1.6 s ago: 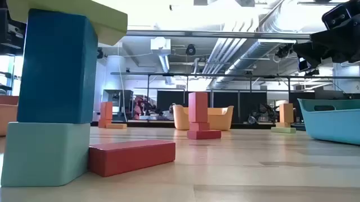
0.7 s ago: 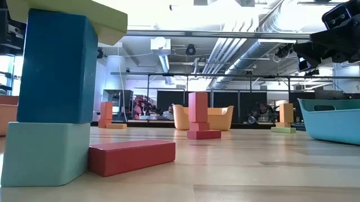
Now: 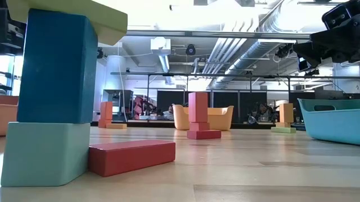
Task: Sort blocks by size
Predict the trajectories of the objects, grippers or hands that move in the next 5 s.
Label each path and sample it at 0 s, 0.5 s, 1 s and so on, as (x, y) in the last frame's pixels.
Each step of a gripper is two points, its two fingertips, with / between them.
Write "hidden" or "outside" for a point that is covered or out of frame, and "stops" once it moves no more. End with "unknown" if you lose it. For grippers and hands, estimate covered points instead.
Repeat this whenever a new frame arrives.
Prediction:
tall red block: (198, 107) (198, 107) (198, 107) (198, 107) (198, 107) (198, 107) (198, 107) (198, 107) (199, 107) (199, 107) (220, 63)
robot's left gripper: (90, 46)/(81, 42) (90, 14)/(82, 1) (104, 31)/(99, 22) (142, 53)/(140, 49) (184, 84)/(188, 79) (193, 90)/(204, 84) (190, 101)/(204, 96) (193, 101)/(204, 97) (195, 104)/(205, 101) (203, 102)/(206, 101) (220, 65)/(223, 63)

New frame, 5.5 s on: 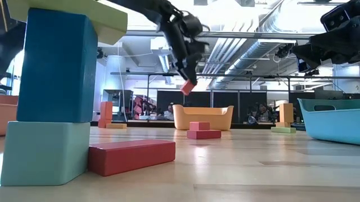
tall red block: (189, 85) (191, 107) (193, 112) hidden hidden hidden hidden hidden hidden hidden hidden
robot's left gripper: (192, 86)/(194, 86) (192, 110)/(193, 111) (196, 107)/(198, 109) (213, 65)/(215, 62) (243, 10)/(244, 2) (190, 1)/outside (146, 52)/(147, 47) (161, 67)/(164, 64) (202, 71)/(208, 69) (203, 84)/(212, 83) (184, 104)/(196, 107)
robot's right gripper: (309, 42)/(293, 51) (309, 42)/(293, 51) (309, 42)/(293, 51) (309, 42)/(293, 51) (308, 42)/(293, 51) (309, 42)/(293, 51) (305, 26)/(290, 33) outside (263, 34)/(257, 42) (263, 55)/(257, 62) (264, 62)/(259, 70)

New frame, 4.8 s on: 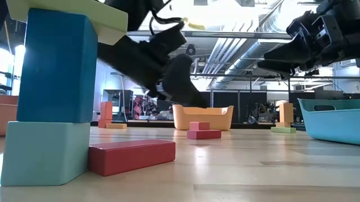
small red cube: (199, 128) (199, 128) (199, 128) (193, 128) (191, 128) stops
flat red block: (204, 135) (204, 135) (205, 134) (221, 135) (227, 135) (231, 135) (234, 134) (231, 135) (187, 95) (132, 45) hidden
robot's left gripper: (195, 104)/(205, 106) (182, 126)/(196, 128) (185, 138)/(199, 140) (190, 142)/(197, 143) (200, 137)/(202, 137) (232, 111)/(250, 112) (222, 128)/(242, 130) (223, 136)/(239, 139) (227, 118)/(233, 119) (123, 48)/(125, 44) outside
robot's right gripper: (263, 58)/(257, 65) (264, 62)/(259, 70) (264, 63)/(259, 71) (264, 63)/(259, 71) (265, 65)/(259, 73) (266, 64)/(261, 73) (277, 59)/(268, 70) (278, 59)/(269, 70) (278, 60)/(269, 70) (277, 55)/(268, 67) (275, 48)/(266, 60)

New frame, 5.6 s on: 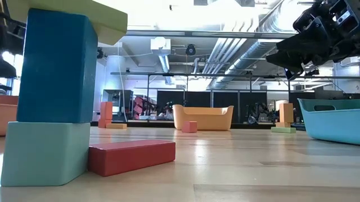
small red cube: (190, 127) (190, 127) (190, 127) (190, 127) (190, 127) (190, 127) (190, 127) (190, 127) (232, 70) (347, 86) hidden
robot's left gripper: outside outside (94, 29)/(102, 16) (156, 48)/(167, 41) (174, 88)/(183, 85) (160, 89)/(166, 88) (147, 90)/(153, 89) (148, 92)/(155, 89) (150, 90)/(157, 88) (153, 85)/(158, 84) (152, 85)/(158, 84)
robot's right gripper: (275, 48)/(266, 59) (276, 42)/(266, 55) outside/(297, 13) (314, 21)/(292, 32) (249, 61)/(246, 65) (205, 99)/(211, 100) (180, 119)/(193, 119) (182, 129)/(187, 129) (233, 72)/(233, 75) (352, 94)/(355, 98) (337, 128)/(339, 128)

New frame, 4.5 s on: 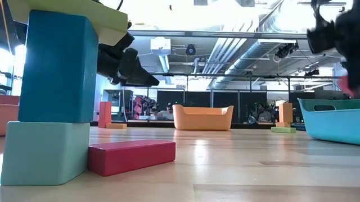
robot's left gripper: (153, 85)/(158, 84) (152, 85)/(158, 84) (152, 86)/(158, 84) (150, 89)/(156, 91) (147, 80)/(155, 81) (152, 62)/(162, 60) (150, 29)/(156, 17) (150, 30)/(155, 20) outside outside outside
robot's right gripper: (352, 94)/(355, 98) (337, 128)/(339, 128) (304, 77)/(308, 80) (234, 48)/(238, 50) (219, 57)/(229, 61) (222, 59)/(228, 61) (262, 16)/(257, 26) outside/(269, 4) outside outside outside

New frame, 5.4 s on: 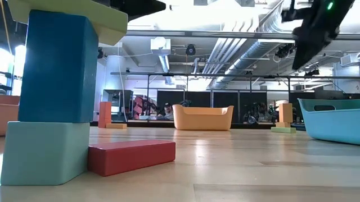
tall orange block: (286, 113) (286, 113) (286, 113) (286, 113) (281, 113) (234, 83) (201, 99) (194, 113) hidden hidden hidden
robot's left gripper: (166, 5)/outside (167, 10)/outside (169, 12)/(174, 1) (169, 13)/(174, 1) (169, 14)/(174, 2) (169, 14)/(174, 2) (169, 14)/(174, 2) (169, 13)/(174, 0) stops
robot's right gripper: (293, 71)/(301, 66) (272, 86)/(284, 86) (272, 98)/(289, 96) (272, 112)/(289, 110) (273, 113)/(283, 112) (232, 77)/(237, 79) (194, 100)/(199, 101) (189, 105)/(197, 108) (196, 93)/(203, 93) (191, 103)/(198, 105) (185, 103)/(191, 105)

